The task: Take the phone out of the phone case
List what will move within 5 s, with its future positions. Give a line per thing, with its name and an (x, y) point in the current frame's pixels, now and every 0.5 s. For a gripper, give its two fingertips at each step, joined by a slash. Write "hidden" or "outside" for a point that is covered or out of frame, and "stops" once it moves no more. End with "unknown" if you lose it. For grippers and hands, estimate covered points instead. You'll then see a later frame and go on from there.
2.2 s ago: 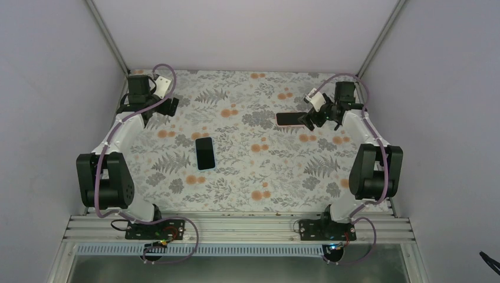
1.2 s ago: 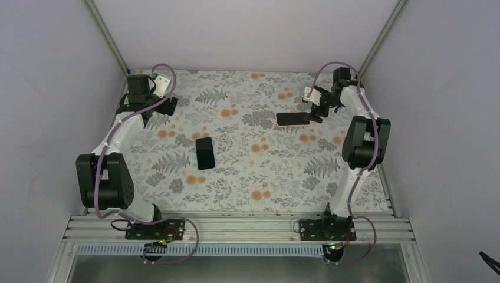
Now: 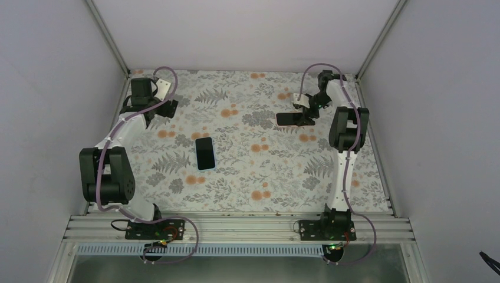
phone in pink case: (292, 119) (292, 119) (292, 119) (290, 126) (287, 136) (287, 136) (287, 136) (286, 135) (284, 133) stops
robot's right gripper: (298, 126)/(297, 108) (298, 129)/(298, 112) (301, 123)/(302, 108) (300, 137)/(302, 126) (290, 152)/(290, 137) (306, 129)/(306, 128) (299, 149)/(299, 149) (290, 152)/(290, 152) (273, 132)/(273, 130) (294, 133)/(296, 117) (292, 144)/(295, 125)

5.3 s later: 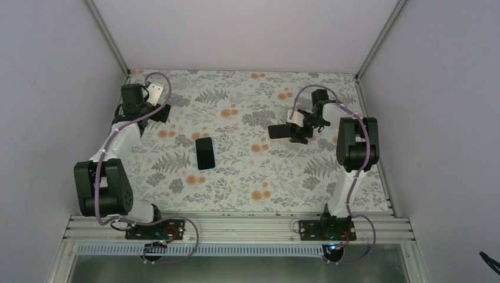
phone in pink case: (284, 131) (285, 131) (285, 132) (285, 133) (284, 133) (284, 133) (284, 132) (284, 131) (284, 131) (283, 132) (269, 123)
robot's left gripper: (144, 97)/(168, 106) (144, 96)/(168, 106) (147, 98)/(170, 108) (148, 98)/(170, 108) (171, 90)/(190, 105) (208, 99)/(218, 113) (205, 100)/(217, 115) (205, 99)/(217, 113) (207, 102)/(219, 115) (212, 101)/(222, 113) (238, 102)/(245, 111)
robot's right gripper: (291, 141)/(295, 122) (294, 134)/(295, 114) (294, 139)/(293, 121) (289, 144)/(289, 126) (288, 142)/(289, 128) (281, 136)/(283, 114) (288, 141)/(287, 121) (289, 140)/(288, 121) (289, 141)/(287, 123) (287, 141)/(288, 126) (274, 134)/(276, 117)

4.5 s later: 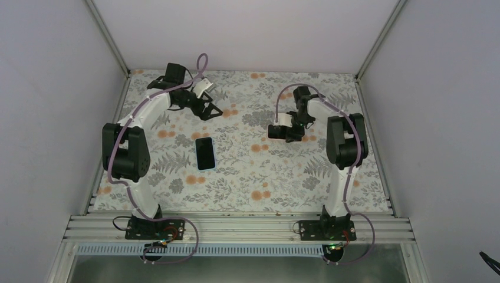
phone in pink case: (284, 132) (270, 124) (263, 113) (259, 110) (257, 109) (251, 115) (249, 116) (255, 118) stops
robot's left gripper: (212, 101)/(222, 114) (238, 102)/(245, 110) (242, 106)/(250, 110) (247, 108)/(250, 109) (249, 107)/(250, 108) (239, 110)/(240, 111) (239, 113)/(240, 115) (246, 114)/(247, 116) stops
robot's right gripper: (287, 141)/(288, 126) (273, 134)/(276, 117) (263, 119)/(267, 101) (260, 118)/(264, 101) (259, 120)/(264, 99) (275, 115)/(283, 96) (276, 124)/(283, 108) (274, 119)/(283, 105) (275, 121)/(284, 108) stops

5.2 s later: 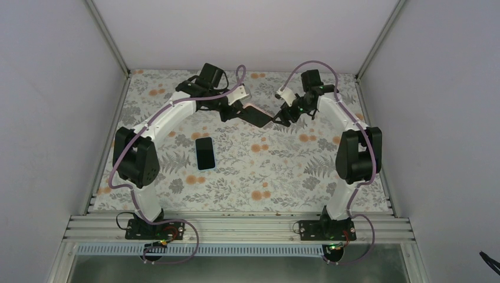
robot's right gripper: (274, 121)/(283, 108) (275, 112)/(286, 99) (280, 110)/(291, 95) (279, 123)/(286, 107) (278, 121)/(285, 106) (276, 116)/(284, 101) (281, 112)/(289, 97) (283, 124)/(289, 108) stops

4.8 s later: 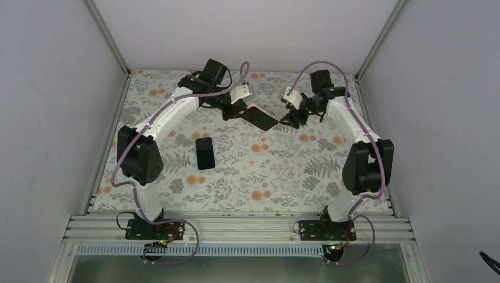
phone in pink case: (259, 117) (259, 117) (259, 117) (259, 114) (258, 122) (255, 127) (252, 123) (256, 105) (270, 66) (270, 55) (268, 57)
robot's left gripper: (251, 114)/(251, 115) (250, 113)/(251, 115) (250, 114)/(250, 115) (251, 112)/(251, 114) (250, 117)/(250, 119) (247, 120)/(248, 122) (245, 116)/(245, 118) (237, 75)/(245, 91) (260, 75)/(272, 98) (265, 66)/(282, 87) (262, 62)/(280, 81)
robot's right gripper: (281, 122)/(287, 107) (280, 122)/(287, 108) (280, 121)/(287, 107) (278, 115)/(285, 101) (272, 126)/(276, 110) (265, 130)/(265, 115) (260, 124)/(260, 122) (266, 110)/(266, 109) (280, 72)/(281, 71) (277, 65)/(279, 64) (275, 66)/(277, 66)

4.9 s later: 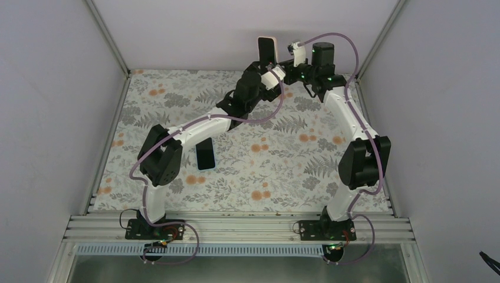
phone in pink case: (268, 57) (266, 54) (265, 51) (266, 43) (265, 42) (263, 42) (258, 48) (255, 54) (255, 53) (258, 49) (259, 49)
robot's left gripper: (262, 62)/(281, 81) (252, 63)/(271, 78) (251, 61)/(270, 75) (247, 55)/(265, 65) (245, 56)/(264, 65) (244, 58)/(262, 65) (248, 61)/(266, 65) (260, 69)/(266, 71) (260, 69)/(266, 70) (259, 63)/(265, 65) (260, 63)/(266, 67)
robot's right gripper: (275, 66)/(276, 66) (274, 65)/(275, 64) (272, 62)/(273, 62) (272, 56)/(273, 55) (268, 55)/(269, 55) (265, 56)/(266, 56) (262, 61)/(263, 61) (260, 65)/(261, 64) (261, 64)/(262, 64) (263, 60)/(264, 59) (265, 60)/(266, 59)

